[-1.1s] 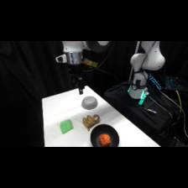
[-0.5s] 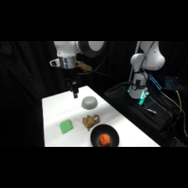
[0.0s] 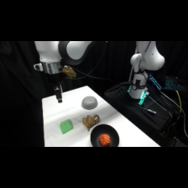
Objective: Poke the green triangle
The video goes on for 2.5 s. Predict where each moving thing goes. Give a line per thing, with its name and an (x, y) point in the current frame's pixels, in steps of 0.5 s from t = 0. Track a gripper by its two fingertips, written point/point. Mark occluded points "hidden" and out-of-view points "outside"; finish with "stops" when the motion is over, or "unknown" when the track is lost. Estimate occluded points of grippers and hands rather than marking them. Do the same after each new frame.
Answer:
black robot gripper: (60, 102)/(60, 98) (62, 109)/(61, 106) (63, 115)/(63, 113) (65, 122)/(64, 120) (63, 121)/(62, 120) (62, 121)/(61, 120)

